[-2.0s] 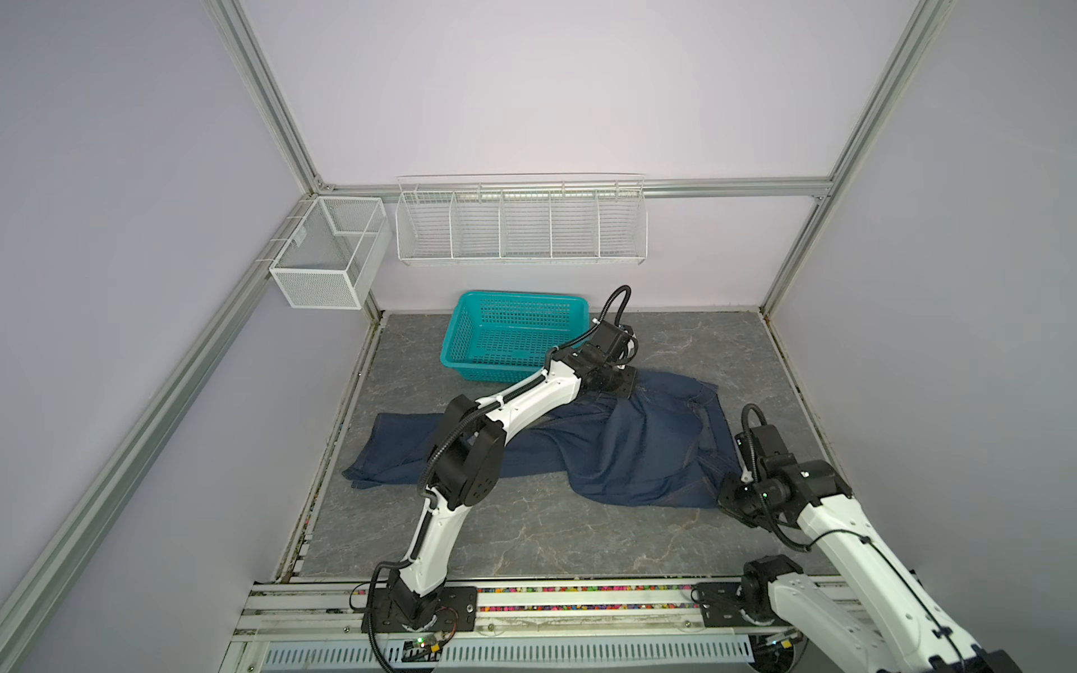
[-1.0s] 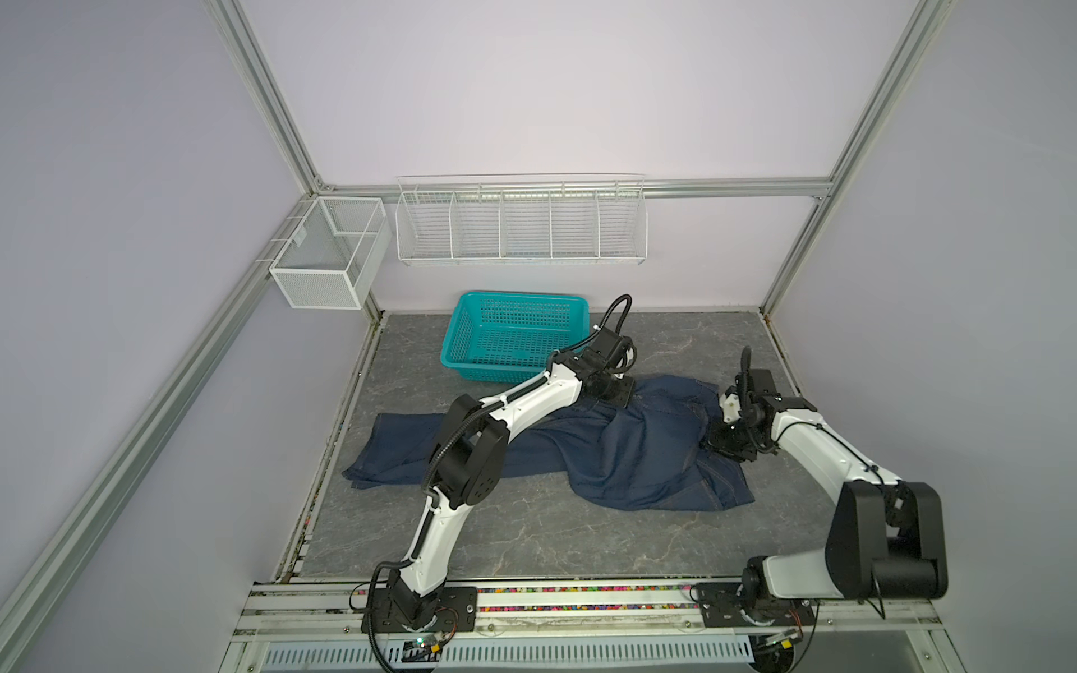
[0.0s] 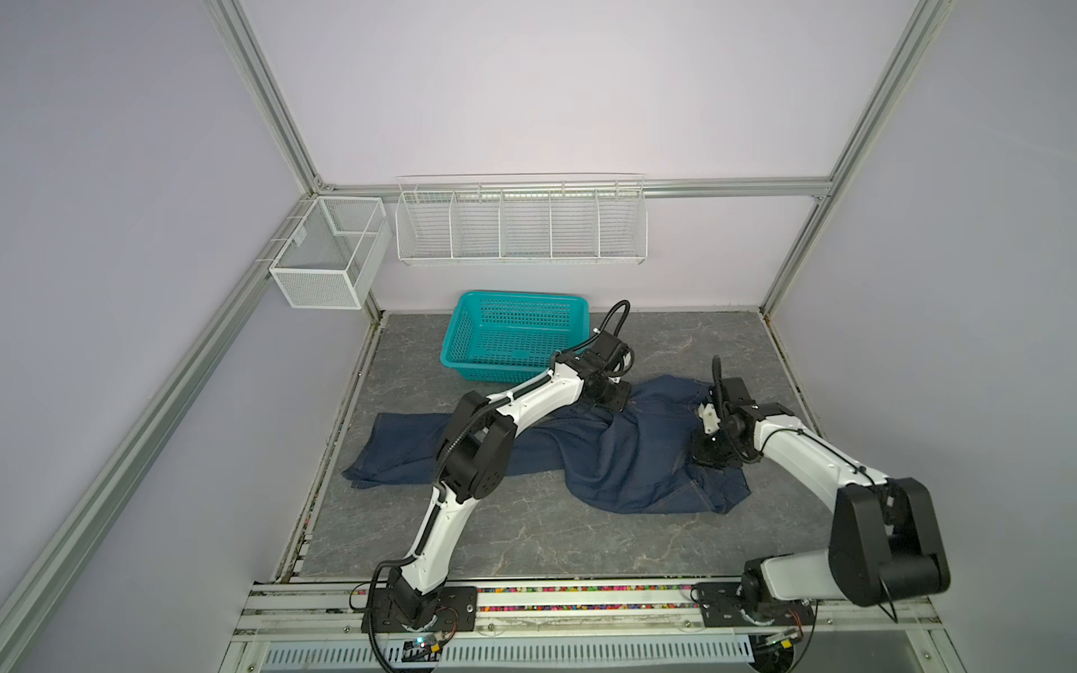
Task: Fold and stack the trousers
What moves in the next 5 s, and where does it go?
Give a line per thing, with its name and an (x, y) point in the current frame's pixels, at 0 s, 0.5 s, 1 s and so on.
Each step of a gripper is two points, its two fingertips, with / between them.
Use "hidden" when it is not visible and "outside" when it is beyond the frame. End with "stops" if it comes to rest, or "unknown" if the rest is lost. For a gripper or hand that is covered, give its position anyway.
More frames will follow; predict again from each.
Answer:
robot's left gripper: (622, 402)/(623, 402) (613, 391)/(614, 391) (628, 398)/(633, 400) (633, 428)/(640, 431) (614, 413)/(630, 421) (516, 412)/(539, 413) (428, 456)/(457, 440) (417, 483)/(437, 462) (413, 490)/(432, 471) (423, 489)/(431, 481) (415, 462)/(416, 462)
robot's right gripper: (694, 460)/(697, 461) (753, 452)/(757, 454) (747, 498)/(762, 509) (731, 469)/(757, 486) (713, 508)/(737, 532) (720, 522)/(739, 543) (738, 508)/(739, 510) (752, 495)/(754, 497) (762, 489)/(764, 491) (764, 488)/(765, 490) (774, 476)/(776, 478)

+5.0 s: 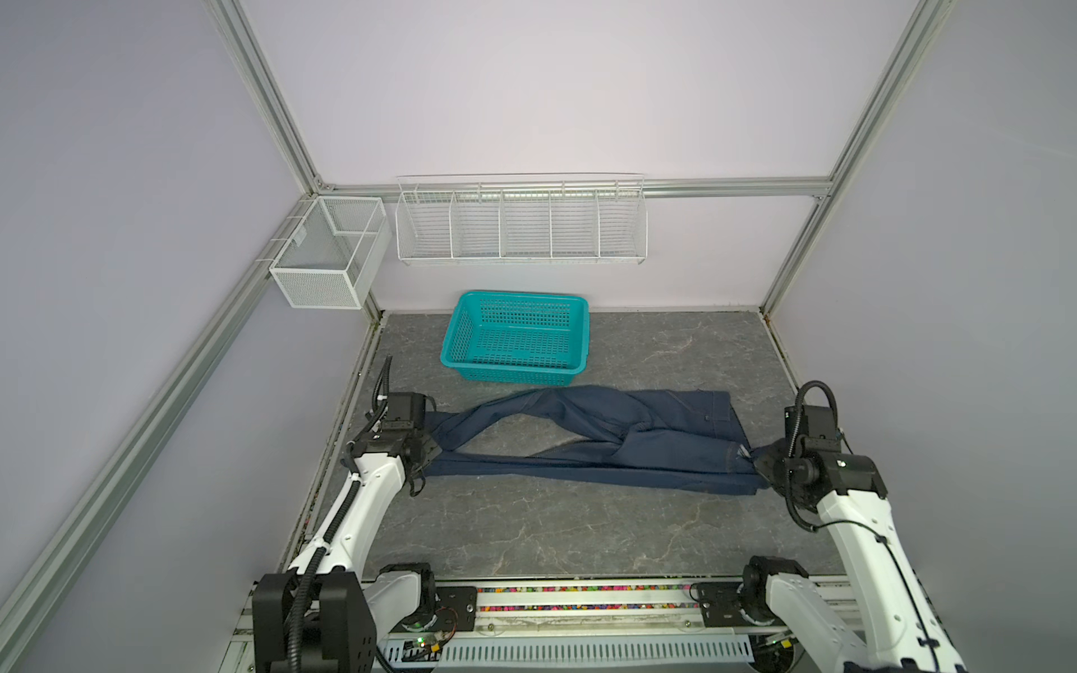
dark blue trousers: (587, 437) (576, 398) (588, 415) (607, 450) (606, 464) (606, 464) (608, 467) (611, 472) stops
robot's left gripper: (414, 460)/(415, 459) (396, 383)/(397, 382) (390, 392)/(391, 392) (415, 486)/(416, 485) (385, 494)/(400, 478) (424, 495)/(442, 477) (405, 495)/(428, 472) (392, 470)/(415, 450) (397, 465)/(413, 454) (394, 468)/(407, 460) (393, 464)/(394, 464)
robot's right gripper: (775, 473)/(777, 475) (767, 375)/(769, 376) (771, 380)/(773, 382) (771, 491)/(778, 499) (772, 469)/(794, 494) (719, 432)/(743, 452) (734, 467)/(757, 490) (743, 457)/(768, 481) (717, 448)/(743, 466) (704, 450)/(731, 466) (702, 452)/(729, 468)

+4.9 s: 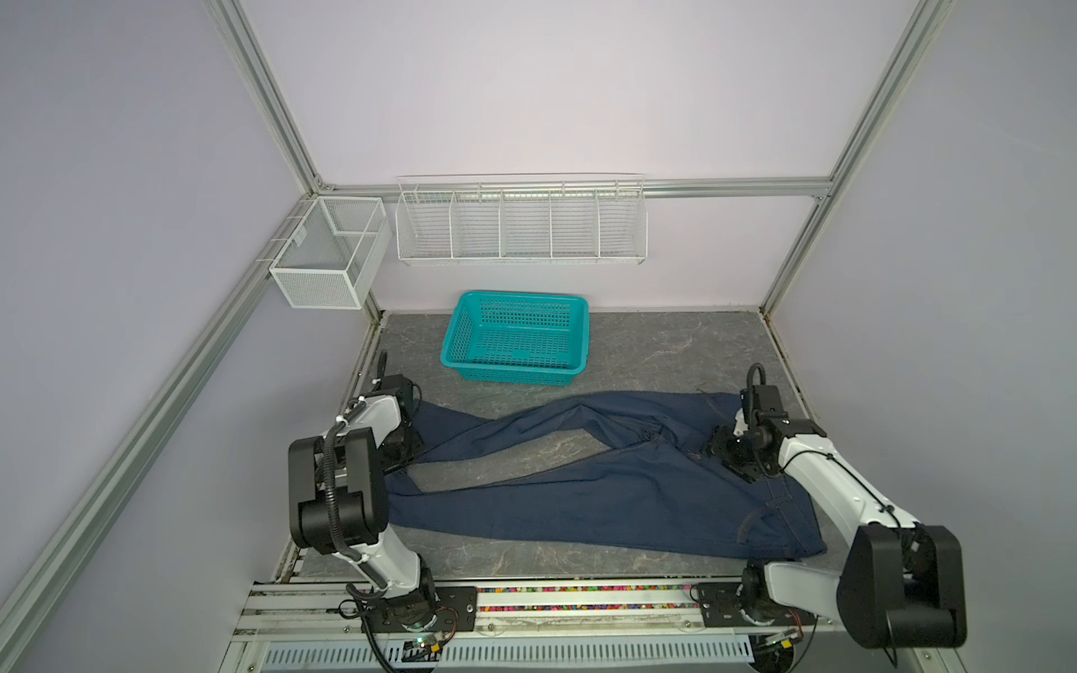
dark blue trousers: (614, 476) (606, 474) (600, 476) (599, 476) (599, 476) (599, 476) (598, 476) (595, 475) stops
robot's left gripper: (398, 470)/(399, 469) (364, 459)/(365, 458) (347, 465)/(355, 462) (366, 456)/(394, 439) (412, 447)/(436, 429) (415, 455)/(438, 439) (423, 444)/(423, 444) (396, 401)/(397, 401) (388, 411)/(389, 411) (380, 415)/(399, 410) (366, 458)/(395, 443)
robot's right gripper: (702, 451)/(728, 467) (709, 469)/(738, 484) (716, 476)/(746, 491) (700, 426)/(728, 439) (666, 395)/(690, 397) (619, 421)/(637, 407) (589, 438)/(603, 417) (597, 417)/(612, 399) (610, 427)/(625, 410) (626, 443)/(640, 425) (639, 454)/(655, 435)

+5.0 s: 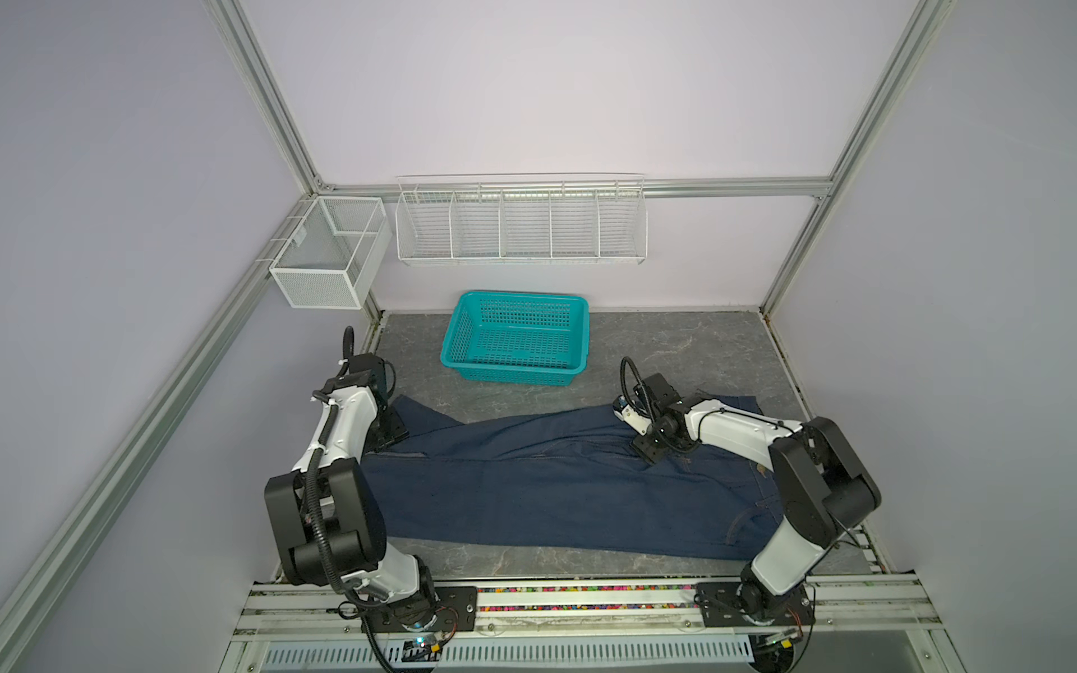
robot's left gripper: (366, 458)/(395, 444) (365, 460)/(386, 438) (373, 449)/(384, 436) (381, 439)/(382, 438) (365, 442)/(378, 426) (375, 450)/(383, 437) (377, 445)/(378, 444) (352, 431)/(353, 430) (368, 415)/(368, 414) (372, 400)/(377, 397) (371, 391)/(391, 377)
robot's right gripper: (639, 454)/(655, 435) (640, 456)/(656, 438) (640, 457)/(656, 440) (640, 456)/(656, 440) (639, 455)/(656, 439) (639, 454)/(656, 439) (639, 453)/(656, 438) (640, 452)/(657, 437) (641, 450)/(658, 435) (649, 442)/(668, 429) (645, 427)/(665, 415)

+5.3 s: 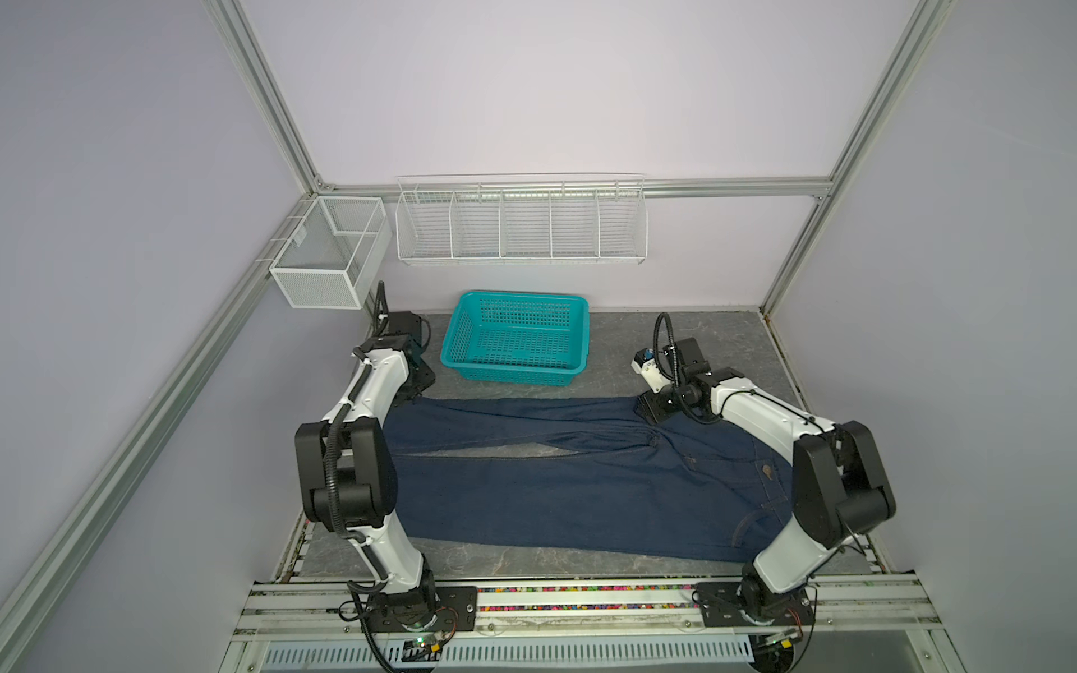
robot's left gripper: (399, 400)/(419, 386) (433, 427)/(445, 419) (432, 428)/(443, 421) (439, 419)/(454, 411) (450, 436)/(461, 430) (443, 433)/(454, 427) (437, 428)/(447, 422) (432, 430)/(449, 422) (428, 411)/(449, 399) (414, 385)/(430, 370) (402, 384)/(416, 369)
robot's right gripper: (635, 411)/(653, 401) (634, 418)/(652, 409) (645, 403)/(663, 393) (641, 410)/(658, 399) (646, 435)/(655, 428) (634, 448)/(637, 445) (622, 474)/(628, 466) (649, 435)/(666, 426) (692, 424)/(717, 420) (709, 407)/(737, 407) (710, 399)/(740, 404)

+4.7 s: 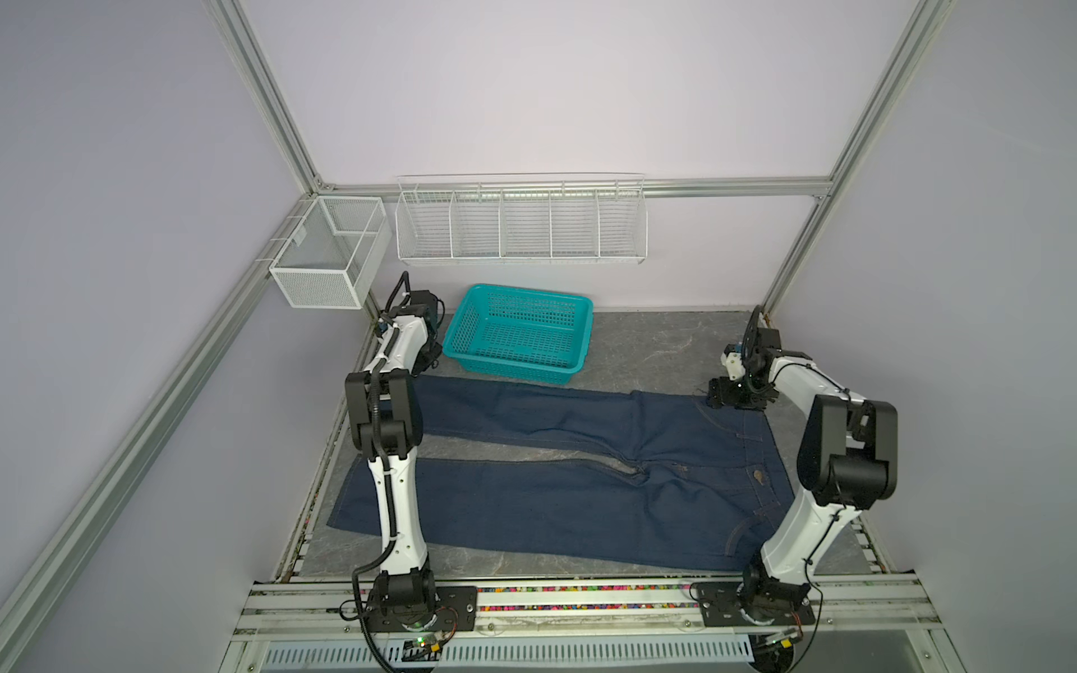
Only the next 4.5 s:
robot's left gripper: (409, 379)/(424, 363) (400, 384)/(414, 370) (408, 378)/(409, 377) (411, 383)/(412, 382) (404, 377)/(404, 377) (389, 380)/(390, 379) (401, 451)/(401, 451) (417, 499)/(418, 498) (418, 462)/(419, 461) (385, 416)/(385, 415)
robot's right gripper: (708, 403)/(736, 405) (714, 395)/(746, 404) (723, 387)/(750, 407) (718, 393)/(740, 411) (733, 403)/(736, 406) (735, 389)/(737, 391) (719, 449)/(720, 450) (703, 481)/(705, 482) (710, 441)/(711, 442) (737, 397)/(739, 398)

